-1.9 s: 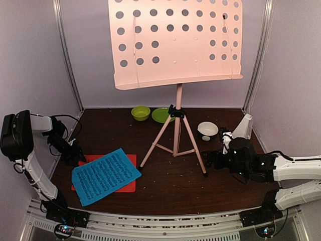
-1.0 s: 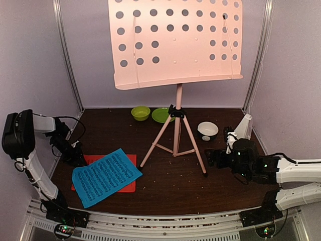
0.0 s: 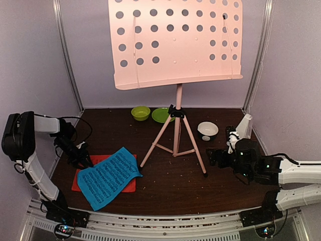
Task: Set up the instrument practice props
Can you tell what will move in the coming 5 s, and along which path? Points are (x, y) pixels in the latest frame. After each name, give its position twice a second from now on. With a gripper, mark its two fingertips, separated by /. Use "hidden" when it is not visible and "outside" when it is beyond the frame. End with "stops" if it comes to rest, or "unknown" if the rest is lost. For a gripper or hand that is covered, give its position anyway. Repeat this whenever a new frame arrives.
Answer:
blue sheet music: (107, 178) (109, 180) (106, 177) (110, 168) (109, 158) (107, 156) (102, 160) (101, 159) (103, 164) (104, 156) (94, 156)
robot's left gripper: (88, 170)/(93, 167) (91, 172)/(92, 172) (90, 163)/(90, 163) (92, 154)/(92, 154) (89, 151)/(89, 151) (87, 153)/(87, 153) (91, 149)/(91, 149) (88, 145)/(88, 145) (87, 150)/(87, 150) (80, 141)/(80, 141) (70, 132)/(69, 132)
robot's right gripper: (207, 150)/(225, 148) (207, 150)/(225, 148) (208, 148)/(226, 146) (205, 149)/(223, 145) (201, 144)/(218, 138) (194, 147)/(209, 140) (193, 149)/(208, 141) (185, 148)/(199, 135) (173, 159)/(186, 138) (173, 165)/(186, 150) (167, 161)/(180, 147)

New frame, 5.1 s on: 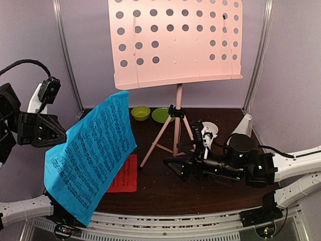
blue sheet music: (90, 157) (92, 171) (84, 172) (84, 172) (85, 176) (91, 181) (102, 193) (118, 205) (129, 208) (129, 203) (135, 178)
robot's left gripper: (68, 136)/(68, 136) (59, 149)/(58, 149) (49, 154)/(48, 154) (50, 153)/(49, 153) (49, 156)/(48, 156) (53, 159)/(52, 159) (85, 171)/(85, 170) (110, 182)/(109, 182) (123, 186)/(123, 186) (130, 182)/(130, 182) (128, 140)/(121, 132)
robot's right gripper: (164, 161)/(177, 146) (158, 169)/(169, 149) (153, 174)/(164, 154) (147, 172)/(157, 150) (145, 169)/(154, 146) (143, 162)/(151, 135) (149, 141)/(154, 107) (141, 176)/(136, 144) (136, 190)/(130, 166) (135, 192)/(135, 190) (145, 185)/(145, 185)

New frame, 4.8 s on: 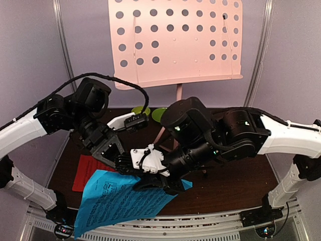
blue sheet music: (126, 199) (145, 152) (168, 105) (173, 101) (171, 99) (179, 100) (197, 96) (221, 87) (207, 92) (201, 93) (200, 79)
robot's left gripper: (133, 173)/(130, 170) (105, 109)/(101, 104) (118, 110)/(117, 120) (142, 103)/(142, 114) (142, 96)/(142, 96) (152, 105)/(152, 105) (157, 94)/(157, 101) (127, 136)/(136, 144) (146, 155)/(155, 163) (142, 148)/(146, 152) (129, 137)/(137, 143)
robot's right gripper: (135, 189)/(135, 188) (162, 153)/(162, 152) (199, 103)/(199, 103) (202, 100)/(202, 100) (216, 101)/(216, 100) (205, 109)/(210, 103) (212, 103)/(212, 103) (237, 96)/(237, 96) (218, 102)/(218, 102) (220, 98)/(220, 98) (219, 84)/(219, 84)

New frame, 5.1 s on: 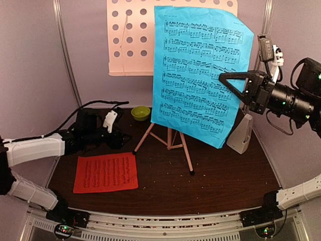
blue sheet music: (200, 74) (198, 46) (189, 34) (179, 27) (172, 24) (170, 25) (164, 28) (154, 28) (145, 27) stops
robot's left gripper: (123, 131)/(132, 137) (88, 96)/(99, 98) (97, 44)/(108, 46) (116, 33)/(129, 34) (116, 33)/(128, 33) (123, 36)/(124, 36) (127, 34)/(127, 34) (132, 33)/(132, 33) (134, 33)/(135, 33) stops
robot's right gripper: (221, 75)/(221, 75) (221, 40)/(221, 40) (207, 19)/(207, 19) (194, 15)/(194, 15) (189, 16)/(189, 16) (187, 17)/(187, 17) (184, 17)/(184, 17) (172, 21)/(172, 21) (162, 22)/(162, 22) (159, 21)/(166, 17) (158, 23)/(174, 16)

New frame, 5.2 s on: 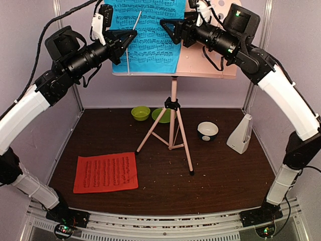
robot's left gripper: (136, 33)/(136, 33) (137, 32)/(137, 32) (137, 32)/(138, 32) (135, 32)/(142, 37) (127, 25)/(145, 35) (102, 25)/(121, 31) (74, 83)/(88, 76) (67, 143)/(78, 129) (70, 158)/(80, 146) (80, 161)/(85, 155) (83, 160)/(84, 160)
robot's right gripper: (162, 22)/(179, 15) (174, 20)/(179, 18) (171, 20)/(171, 20) (169, 20)/(172, 19) (167, 21)/(179, 17) (174, 15)/(195, 9) (202, 16)/(222, 15) (214, 57)/(232, 55) (215, 74)/(231, 72) (208, 75)/(224, 74) (206, 74)/(222, 74)

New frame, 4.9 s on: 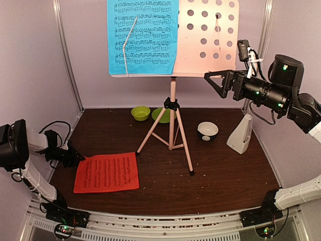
red sheet music: (107, 173) (109, 175) (122, 190) (129, 194) (138, 195) (143, 192) (146, 190) (155, 180) (168, 171) (166, 169) (157, 170)
robot's left gripper: (83, 161)/(85, 159) (84, 158)/(84, 158) (91, 170)/(91, 170) (96, 180)/(96, 180) (109, 176)/(109, 176) (114, 172)/(114, 171) (116, 171)/(116, 171) (110, 169)/(123, 157) (115, 138)/(125, 142) (129, 136)/(132, 153) (144, 145)/(143, 161)
robot's right gripper: (206, 75)/(222, 74) (202, 84)/(218, 84) (195, 123)/(208, 125) (183, 169)/(194, 170) (178, 193)/(188, 193) (170, 197)/(178, 198) (175, 196)/(176, 196) (180, 178)/(180, 178) (191, 173)/(191, 173) stops

